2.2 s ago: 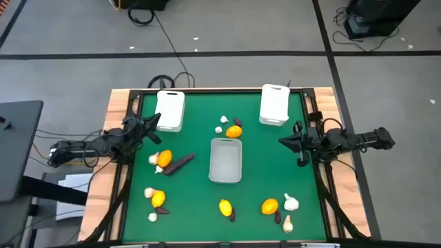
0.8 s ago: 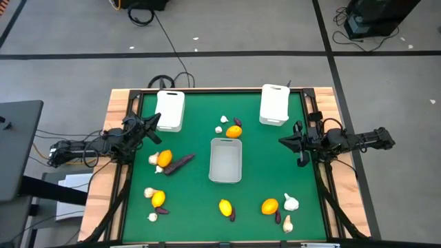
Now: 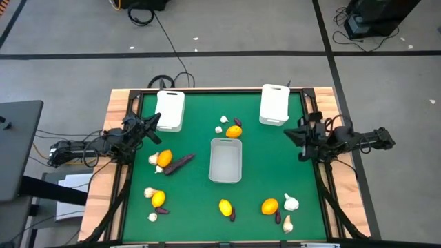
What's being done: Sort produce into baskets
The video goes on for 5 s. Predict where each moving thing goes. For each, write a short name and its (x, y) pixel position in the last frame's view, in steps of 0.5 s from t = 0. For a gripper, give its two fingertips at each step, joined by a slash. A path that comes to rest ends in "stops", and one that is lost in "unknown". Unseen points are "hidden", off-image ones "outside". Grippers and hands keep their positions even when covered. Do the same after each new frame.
large purple eggplant: (179, 164) (179, 164) (179, 164) (179, 164) (179, 164) (179, 164) (178, 165) (177, 158) (178, 152) hidden (168, 108)
orange citrus fruit: (165, 158) (165, 158) (165, 158) (165, 158) (165, 158) (165, 158) (164, 159) (161, 155) (159, 152) stops
robot's left gripper: (161, 114)/(161, 114) (159, 112)/(159, 113) (163, 105)/(166, 108) (189, 117)/(192, 123) (188, 143)/(189, 149) (184, 152)/(186, 162) (181, 153)/(184, 164) (185, 152)/(187, 158) (193, 131)/(195, 135) (190, 101)/(193, 105) (172, 94)/(176, 98)
robot's right gripper: (284, 131)/(284, 130) (287, 124)/(287, 123) (281, 119)/(283, 115) (277, 119)/(281, 114) (274, 120)/(278, 116) (273, 121)/(277, 116) (274, 119)/(277, 113) (274, 118)/(278, 112) (274, 118)/(277, 112) (273, 119)/(276, 114) (270, 119)/(274, 114)

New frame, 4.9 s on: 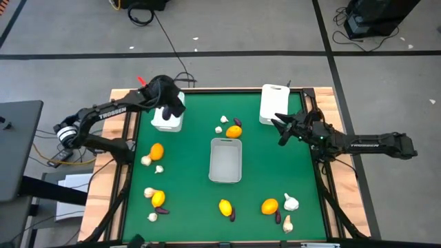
robot's left gripper: (174, 95)/(177, 98) (167, 98)/(175, 104) (166, 138)/(168, 145) (169, 175)/(170, 184) (172, 204)/(172, 212) (164, 210)/(164, 219) (164, 206)/(164, 212) (182, 193)/(182, 197) (183, 132)/(185, 136) (174, 105)/(176, 108) (185, 106)/(189, 113)
robot's right gripper: (271, 119)/(275, 114) (271, 118)/(275, 113) (269, 121)/(273, 116) (269, 120)/(273, 116) (269, 120)/(273, 115) (269, 120)/(273, 115) (269, 120)/(273, 115) (269, 121)/(272, 116) (265, 126)/(268, 121) stops

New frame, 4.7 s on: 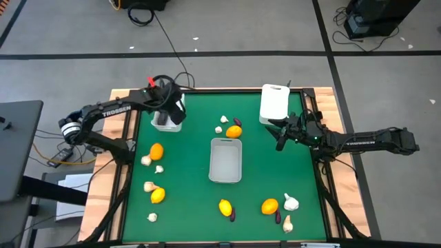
robot's left gripper: (173, 104)/(177, 108) (197, 113)/(200, 119) (220, 108)/(222, 115) (236, 113)/(237, 119) (239, 114)/(241, 121) (235, 115)/(237, 121) (232, 111)/(234, 118) (216, 109)/(218, 116) (211, 118)/(214, 125) stops
robot's right gripper: (265, 126)/(268, 120) (264, 126)/(267, 121) (262, 128)/(265, 123) (261, 132)/(264, 127) (261, 134)/(264, 129) (261, 138)/(263, 132) (254, 133)/(258, 127) (243, 124)/(245, 117) (240, 126)/(240, 119) (237, 126)/(237, 119) (237, 118)/(237, 117)

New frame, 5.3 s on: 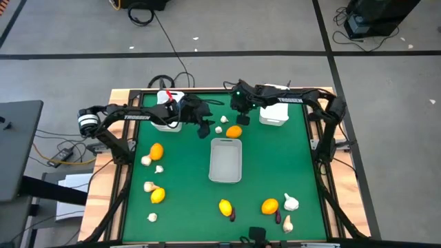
small purple eggplant: hidden (225, 119) (221, 125) (220, 125) (218, 121) hidden hidden hidden (172, 110) stops
robot's left gripper: (213, 114)/(215, 121) (219, 111)/(220, 119) (220, 119)/(220, 127) (220, 122)/(220, 124) (218, 122)/(218, 123) (185, 105)/(185, 105) (168, 100)/(172, 103) (178, 104)/(181, 109) (201, 145)/(202, 151) (202, 163)/(202, 169) (207, 167)/(207, 173)
robot's right gripper: (237, 109)/(237, 108) (229, 122)/(229, 121) (226, 128)/(225, 127) (225, 129)/(225, 128) (224, 127)/(224, 124) (229, 132)/(230, 126) (231, 140)/(232, 134) (235, 133)/(237, 126) (245, 173)/(246, 166) (264, 217)/(265, 210) (278, 224)/(282, 219)

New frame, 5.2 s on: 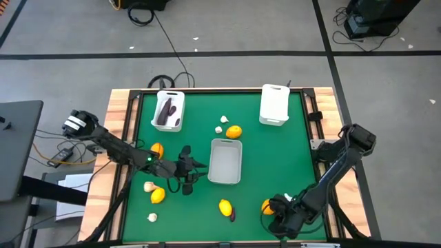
small purple eggplant: hidden hidden hidden hidden hidden (236, 183) (231, 182) (216, 157) hidden hidden hidden
orange citrus fruit: (269, 206) (269, 206) (269, 205) (265, 204) (254, 201) (242, 194) stops
robot's left gripper: (208, 167)/(208, 173) (209, 166)/(209, 172) (209, 166)/(209, 172) (209, 166)/(209, 172) (212, 169)/(211, 178) (224, 175)/(223, 185) (231, 179)/(230, 184) (222, 159)/(222, 161) (183, 112)/(184, 113) (169, 106)/(173, 108) (193, 130)/(196, 136)
robot's right gripper: (278, 225)/(283, 220) (278, 221)/(283, 216) (277, 217)/(282, 213) (280, 215)/(281, 215) (263, 203)/(263, 202) (236, 183)/(236, 182) (232, 183)/(232, 182) (238, 182)/(242, 174) (238, 181)/(242, 174) (238, 181)/(242, 173) (235, 207)/(235, 198)

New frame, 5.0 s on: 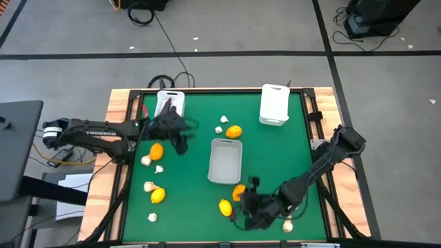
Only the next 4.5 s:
small purple eggplant: (232, 214) hidden hidden hidden hidden (224, 187) (219, 171) (216, 161) (205, 145) (196, 131)
robot's left gripper: (193, 130)/(196, 136) (201, 153)/(201, 160) (204, 156)/(205, 163) (205, 156)/(205, 163) (205, 156)/(205, 163) (208, 158)/(208, 166) (215, 161)/(214, 172) (217, 160)/(216, 171) (215, 160)/(215, 161) (191, 125)/(192, 126)
robot's right gripper: (235, 207)/(235, 198) (237, 220)/(234, 211) (234, 221)/(231, 213) (234, 221)/(231, 213) (233, 217)/(232, 216) (224, 183)/(224, 182) (220, 171)/(221, 171) (219, 165)/(219, 165) (220, 168)/(222, 164) (228, 175)/(232, 166)

